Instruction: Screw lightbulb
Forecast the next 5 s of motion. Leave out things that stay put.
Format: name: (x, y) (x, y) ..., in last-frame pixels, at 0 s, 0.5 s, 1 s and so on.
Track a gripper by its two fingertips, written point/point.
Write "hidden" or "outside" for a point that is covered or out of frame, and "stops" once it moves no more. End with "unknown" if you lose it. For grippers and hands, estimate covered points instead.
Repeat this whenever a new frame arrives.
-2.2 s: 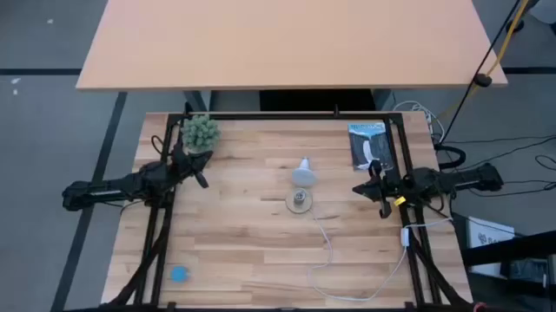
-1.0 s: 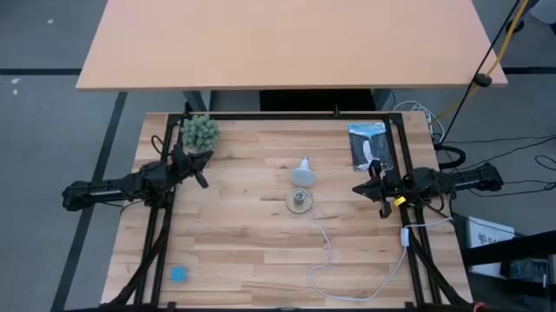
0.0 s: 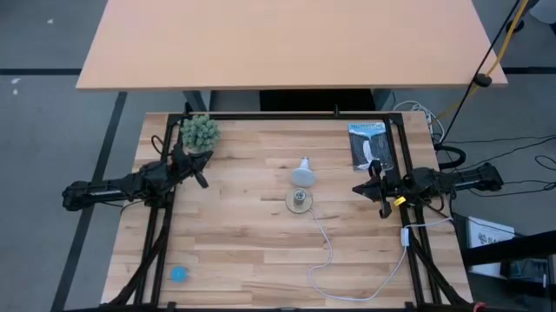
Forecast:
white light bulb: (303, 174) (303, 174) (303, 174) (303, 174) (303, 174) (303, 174) (302, 174) (299, 172) (288, 159) (288, 146) (288, 138)
robot's right gripper: (352, 190)/(352, 190) (352, 190)/(352, 190) (352, 190)/(352, 190) (352, 190)/(352, 190) (356, 178)/(356, 178) (338, 186)/(338, 186) (325, 177)/(325, 177) (303, 185)/(303, 185) (301, 170)/(301, 169) (291, 156)/(296, 144) (288, 150)/(294, 138)

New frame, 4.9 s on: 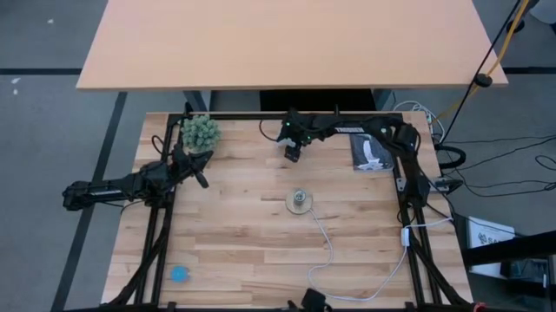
white light bulb: (288, 139) (291, 137) (310, 148) (313, 165) (308, 171) (306, 170) (305, 172) (304, 175) (304, 179) (302, 182) (301, 184)
robot's left gripper: (213, 153)/(213, 153) (213, 153)/(213, 153) (213, 153)/(213, 153) (213, 151)/(213, 151) (213, 151)/(213, 151) (242, 168)/(242, 168) (277, 183)/(277, 186) (291, 176)/(293, 191) stops
robot's right gripper: (288, 151)/(294, 139) (291, 144)/(294, 138) (310, 156)/(313, 149) (312, 186)/(313, 179) (303, 184)/(305, 177) (302, 182)/(303, 174) (301, 182)/(303, 174) (302, 186)/(302, 178) (302, 193)/(303, 184) stops

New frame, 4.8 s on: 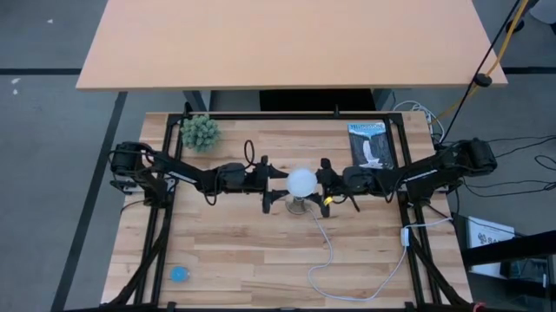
robot's left gripper: (292, 176)/(293, 190) (290, 179)/(291, 193) (290, 175)/(291, 189) (289, 174)/(290, 188) (288, 178)/(289, 192) (288, 181)/(288, 196) (287, 180)/(288, 195) (288, 180)/(289, 194) (287, 177)/(289, 191) (288, 183)/(288, 198) (288, 185)/(288, 200)

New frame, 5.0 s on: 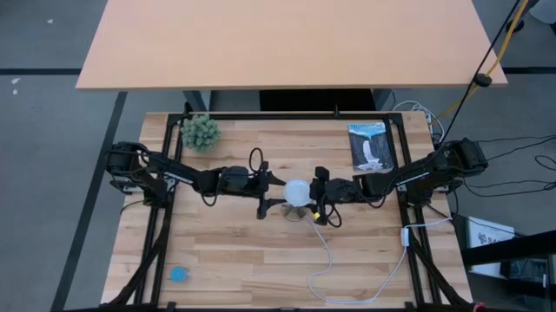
robot's right gripper: (299, 204)/(300, 192) (299, 195)/(301, 183) (298, 199)/(300, 187) (297, 197)/(299, 185) (297, 197)/(299, 185) (297, 197)/(299, 185) (298, 198)/(300, 186) (299, 198)/(301, 186) (302, 195)/(303, 190) (308, 194)/(309, 194) (306, 191)/(306, 191)

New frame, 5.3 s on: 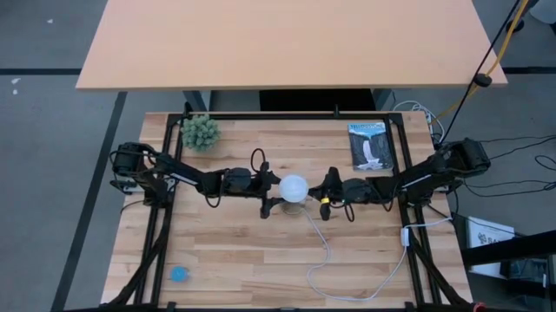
robot's right gripper: (305, 192)/(305, 192) (299, 195)/(299, 195) (297, 202)/(297, 202) (297, 195)/(297, 195) (297, 195)/(297, 195) (293, 196)/(293, 196) (294, 197)/(294, 197) (294, 196)/(294, 196) (296, 198)/(296, 198) (296, 195)/(296, 195) (295, 193)/(295, 192)

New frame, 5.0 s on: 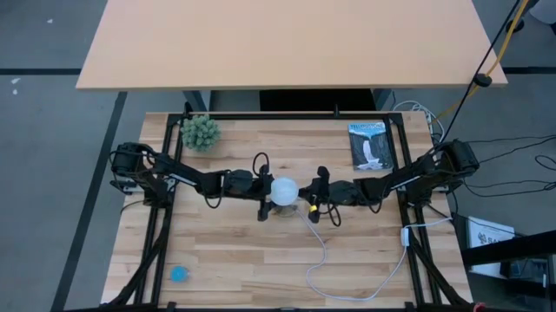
robot's right gripper: (295, 193)/(295, 192) (294, 193)/(294, 193) (290, 196)/(290, 196) (287, 196)/(287, 196) (288, 197)/(288, 197) (294, 191)/(294, 191) (295, 199)/(296, 195) (286, 201)/(288, 189) (281, 199)/(283, 187) (281, 195)/(282, 189) (284, 195)/(285, 187)

